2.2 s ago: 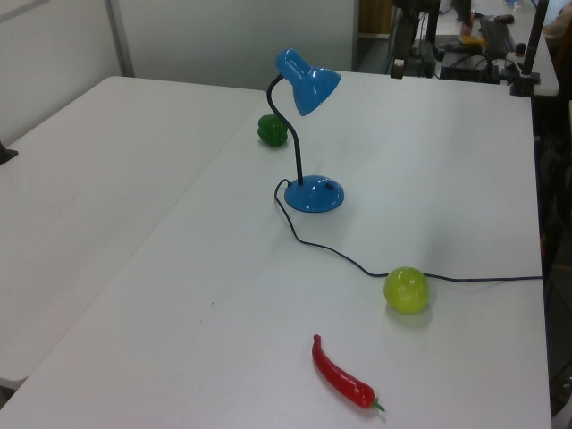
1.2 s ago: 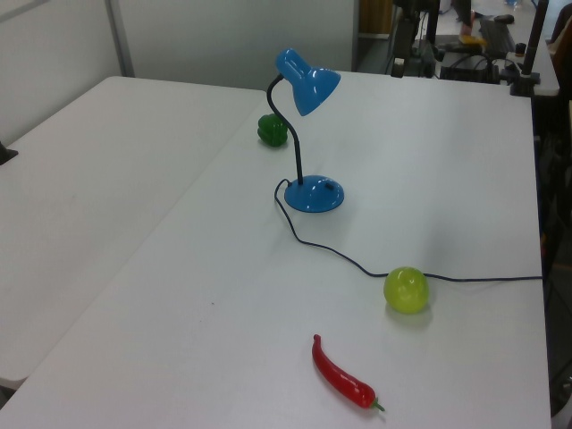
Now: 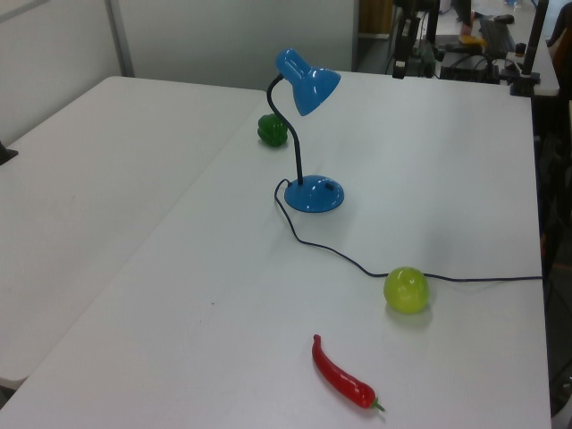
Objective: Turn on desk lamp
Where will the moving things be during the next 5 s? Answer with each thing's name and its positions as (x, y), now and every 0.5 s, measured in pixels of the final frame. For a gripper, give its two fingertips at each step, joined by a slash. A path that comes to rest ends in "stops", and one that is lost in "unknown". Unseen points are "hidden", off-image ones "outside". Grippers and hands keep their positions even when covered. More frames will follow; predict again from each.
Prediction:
gripper: (399, 76)/(398, 78) (400, 83)/(400, 83) (395, 105)/(395, 105) (385, 137)/(385, 137) (366, 157)/(366, 157) (352, 175)/(352, 175) (338, 179)/(337, 180) (327, 180)/(327, 181) stops

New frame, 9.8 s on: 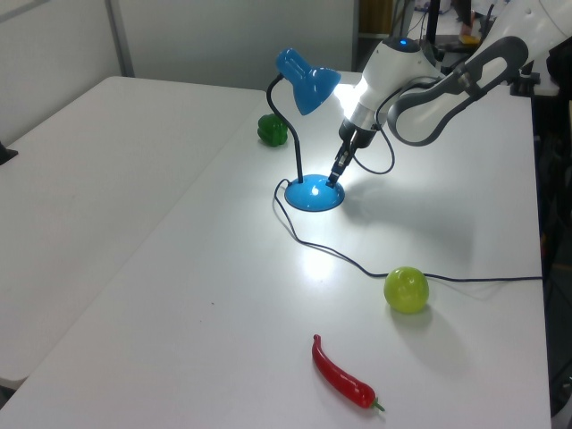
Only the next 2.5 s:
gripper: (333, 181)/(333, 181) (352, 176)/(352, 176) (385, 151)/(384, 152) (409, 110)/(404, 121) (424, 59)/(415, 70) (411, 57)/(402, 68)

